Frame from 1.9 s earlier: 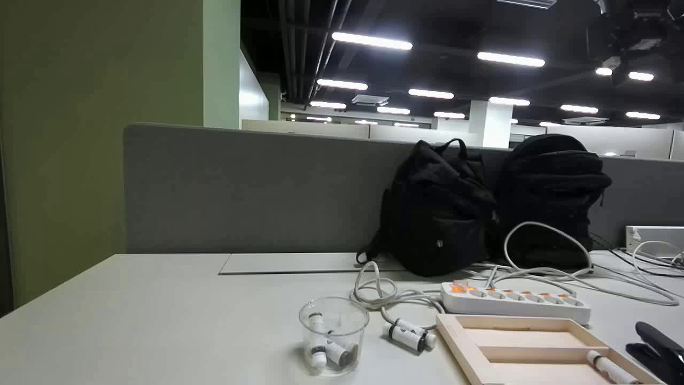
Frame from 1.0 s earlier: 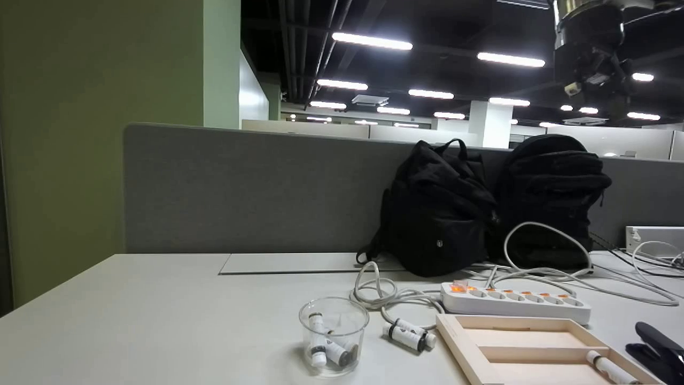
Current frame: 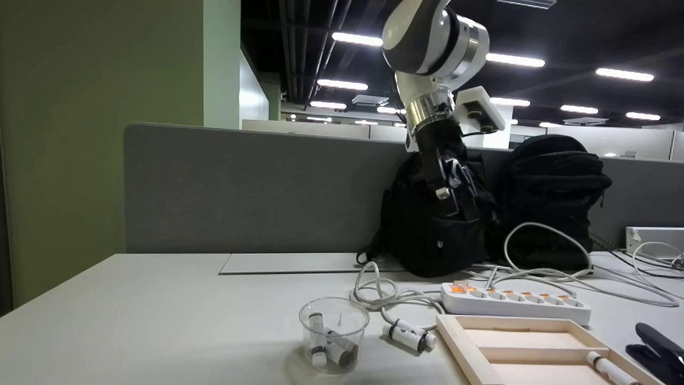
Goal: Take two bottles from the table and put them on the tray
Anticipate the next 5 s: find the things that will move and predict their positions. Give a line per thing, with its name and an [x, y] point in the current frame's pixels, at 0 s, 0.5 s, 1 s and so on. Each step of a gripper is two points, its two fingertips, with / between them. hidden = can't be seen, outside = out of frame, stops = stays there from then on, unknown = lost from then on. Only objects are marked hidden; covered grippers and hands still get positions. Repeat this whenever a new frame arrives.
small white bottle with dark base: [405, 337] [405, 337] [405, 337] [405, 337] [403, 338] [400, 339] [397, 341] [396, 342] [397, 341] [392, 345] [392, 346]
gripper: [471, 220]/[452, 214] [440, 242]/[422, 245] [415, 286]/[399, 294] [410, 311]/[394, 319] [410, 326]/[397, 334] [407, 322]/[400, 326] [404, 325]/[402, 325] [411, 326]/[401, 331] [412, 330]/[402, 335] [408, 334]/[404, 336] [405, 329]/[395, 332]

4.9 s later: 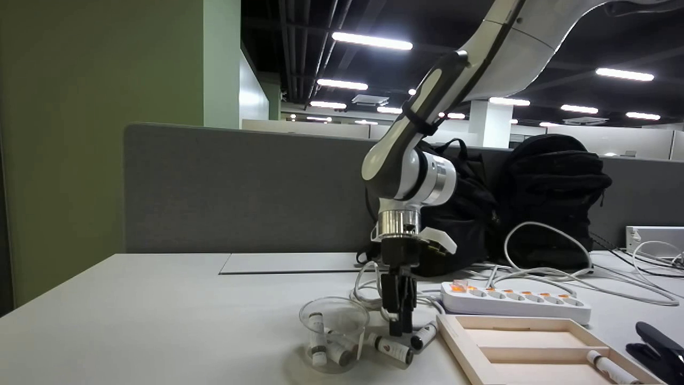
small white bottle with dark base: [391, 346] [395, 343] [399, 340] [403, 340] [408, 340] [400, 331] [420, 309] [472, 326] [532, 359] [566, 366] [586, 359]
clear plastic cup holding small bottles: [333, 335] [333, 335] [333, 335] [346, 327] [344, 335] [337, 341] stops
gripper: [406, 331]/[397, 335] [401, 325]/[390, 325] [389, 335]/[380, 339] [395, 340]/[392, 343] [402, 340]/[399, 343] [397, 333]/[393, 333] [408, 307]/[401, 304] [468, 327]/[458, 320] [534, 366]/[520, 361] [569, 367]/[553, 362] [587, 358]/[571, 353]

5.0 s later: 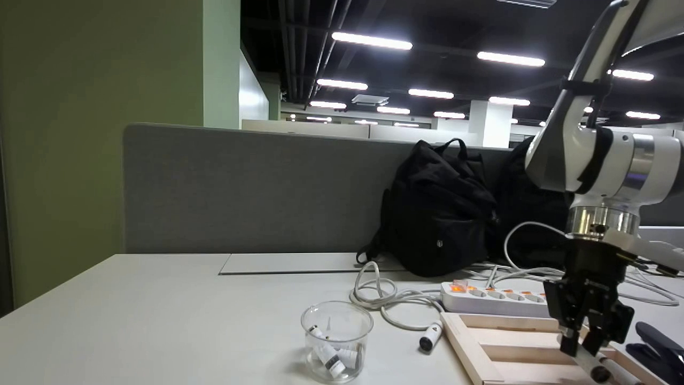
small white bottle with dark base: [586, 359] [601, 359] [611, 363] [621, 363] [620, 350] [604, 339] [591, 350] [586, 358] [582, 367] stops
gripper: [587, 358]/[571, 353] [604, 357]/[587, 352] [617, 362]/[599, 358] [627, 360]/[608, 354] [628, 348]/[610, 343] [607, 332]/[590, 327] [594, 349]/[578, 344] [595, 363]/[578, 358] [592, 339]/[555, 326] [515, 267]/[480, 246] [427, 262]/[396, 234]

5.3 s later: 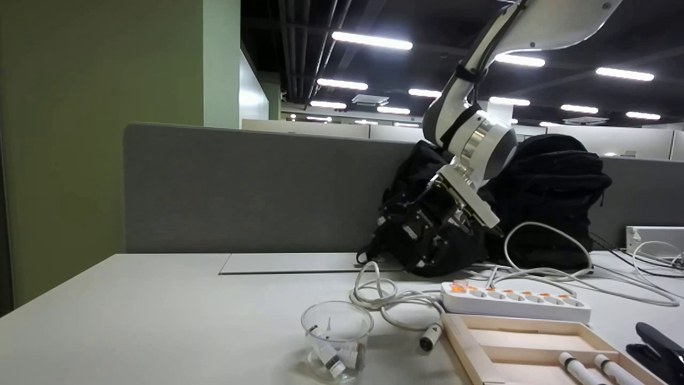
small white bottle with dark base: [431, 337] [431, 337] [431, 337] [431, 337] [431, 337] [431, 337] [431, 337] [431, 337] [431, 337] [426, 333] [413, 320]
gripper: [406, 271]/[376, 238] [405, 271]/[376, 239] [397, 278]/[370, 247] [414, 296]/[381, 268] [447, 303]/[405, 284] [457, 310]/[411, 293] [457, 327]/[410, 310] [453, 338]/[405, 320] [448, 344]/[401, 325] [435, 344]/[404, 331] [421, 339]/[408, 334]

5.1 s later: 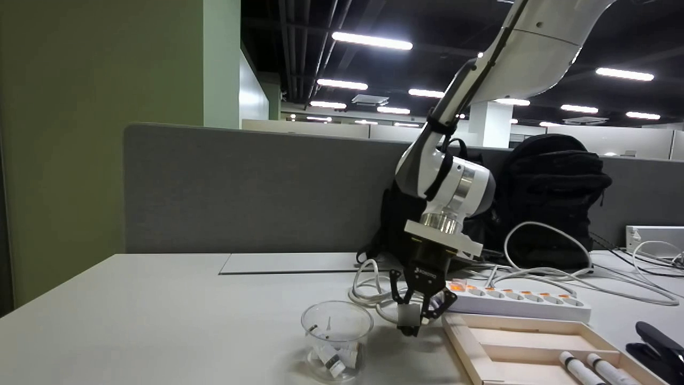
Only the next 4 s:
small white bottle with dark base: [409, 317] [452, 312] [496, 308] [534, 309] [556, 328] [577, 348] [578, 357] [571, 360] [565, 360]
gripper: [416, 336]/[402, 330] [413, 313]/[400, 306] [479, 312]/[463, 304] [555, 328]/[536, 322] [589, 349]/[572, 346] [607, 365]/[590, 362] [609, 373]/[592, 370] [596, 374]/[580, 371] [596, 375]/[577, 372]

